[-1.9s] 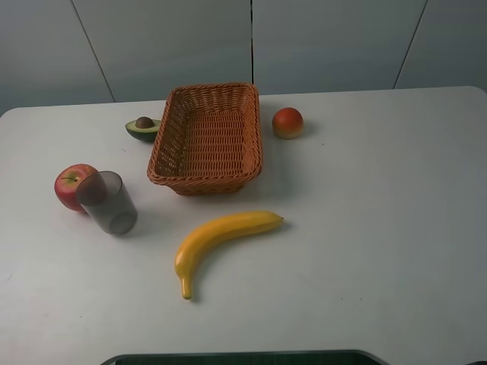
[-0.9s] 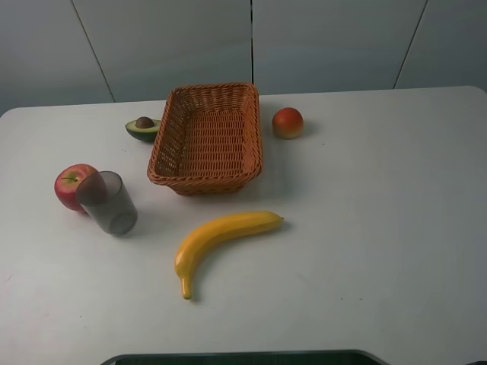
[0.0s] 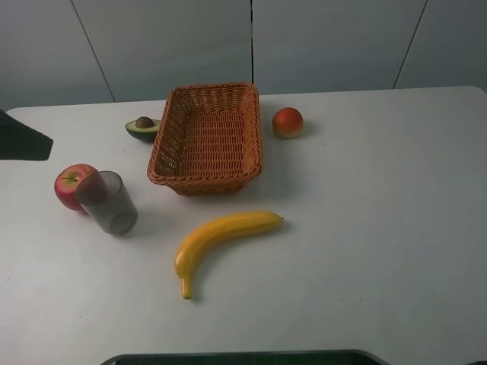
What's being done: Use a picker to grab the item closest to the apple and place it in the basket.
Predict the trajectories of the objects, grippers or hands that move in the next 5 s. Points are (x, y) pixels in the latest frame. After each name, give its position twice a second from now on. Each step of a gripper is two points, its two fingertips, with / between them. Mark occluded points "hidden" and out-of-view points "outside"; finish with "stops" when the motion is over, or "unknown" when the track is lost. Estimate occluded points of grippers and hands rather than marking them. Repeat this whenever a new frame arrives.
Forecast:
translucent grey plastic cup: (107, 202) (107, 202) (107, 202) (107, 202) (107, 202) (108, 203) (109, 204) (111, 202) (98, 197) (99, 149) (133, 106)
black robot gripper: (48, 157)/(52, 141) (108, 201)/(108, 169) (125, 214)/(126, 179) (131, 218)/(134, 186) (138, 226)/(142, 195) (145, 229)/(141, 201) (150, 228)/(137, 203) (152, 226)/(139, 202) (141, 219)/(127, 193) (138, 163)/(137, 140) (164, 112)/(179, 94)

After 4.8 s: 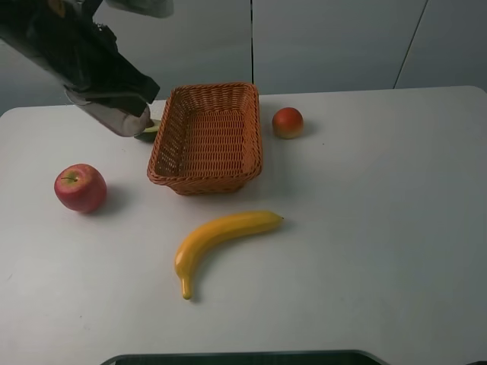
translucent grey plastic cup: (109, 105) (170, 108) (191, 116) (200, 125) stops
black robot gripper: (143, 112)/(155, 93) (194, 113)/(215, 96) (212, 125)/(231, 116) (221, 123)/(234, 109) (231, 97)/(238, 75) (202, 65)/(206, 51) (99, 53)/(103, 43) (13, 64)/(16, 50) outside outside outside

